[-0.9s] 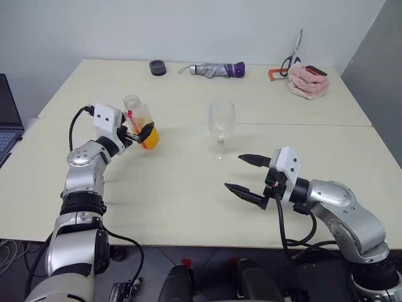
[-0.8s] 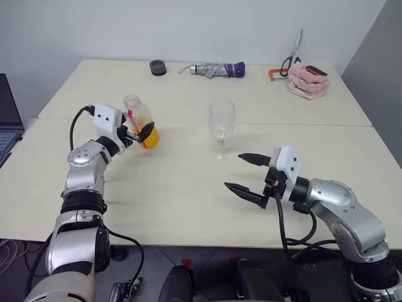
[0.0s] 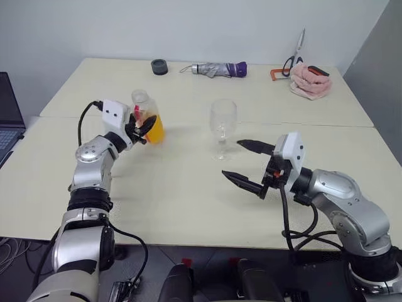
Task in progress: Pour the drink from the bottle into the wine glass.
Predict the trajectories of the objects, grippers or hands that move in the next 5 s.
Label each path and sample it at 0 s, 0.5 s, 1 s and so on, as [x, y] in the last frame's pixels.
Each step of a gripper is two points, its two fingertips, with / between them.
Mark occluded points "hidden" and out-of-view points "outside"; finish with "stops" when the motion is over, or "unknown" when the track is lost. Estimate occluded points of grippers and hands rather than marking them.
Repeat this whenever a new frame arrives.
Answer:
clear bottle of orange drink: [148, 118] [168, 104] [187, 91] [198, 84] [200, 80] [199, 77] [199, 76] [200, 76] [198, 73] stops
left gripper: [133, 109]/[157, 115] [157, 95]/[177, 105] [181, 81]/[198, 96] [200, 74]/[204, 94] [206, 70]/[200, 92] [206, 66]/[198, 89] [207, 66]/[197, 88] [207, 66]/[197, 88] [206, 63]/[196, 86] [206, 62]/[195, 85] [207, 60]/[196, 83]
right gripper: [237, 142]/[222, 171] [247, 135]/[229, 161] [257, 129]/[236, 152] [266, 125]/[246, 150] [274, 122]/[254, 148] [276, 121]/[256, 147] [276, 122]/[256, 148] [276, 123]/[256, 149] [272, 125]/[253, 150] [267, 126]/[247, 151] [265, 129]/[245, 153]

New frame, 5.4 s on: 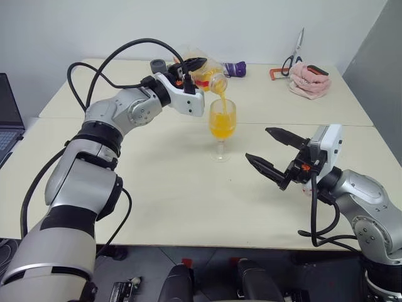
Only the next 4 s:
clear bottle of orange drink: [199, 70] [198, 71] [192, 75] [171, 89] [150, 103] [137, 113] [131, 121] [127, 125] [126, 126]
left gripper: [207, 59]/[196, 82] [205, 60]/[195, 83] [197, 64]/[191, 85] [167, 80]/[174, 94] [138, 96]/[158, 102] [122, 106]/[147, 111] [116, 116]/[143, 121] [111, 125]/[141, 131] [111, 138]/[139, 144]
right gripper: [265, 130]/[245, 154] [265, 130]/[245, 154] [262, 131]/[243, 156] [251, 136]/[234, 164] [240, 142]/[225, 172] [232, 141]/[218, 171] [227, 139]/[213, 169] [232, 144]/[217, 172] [266, 157]/[246, 173]

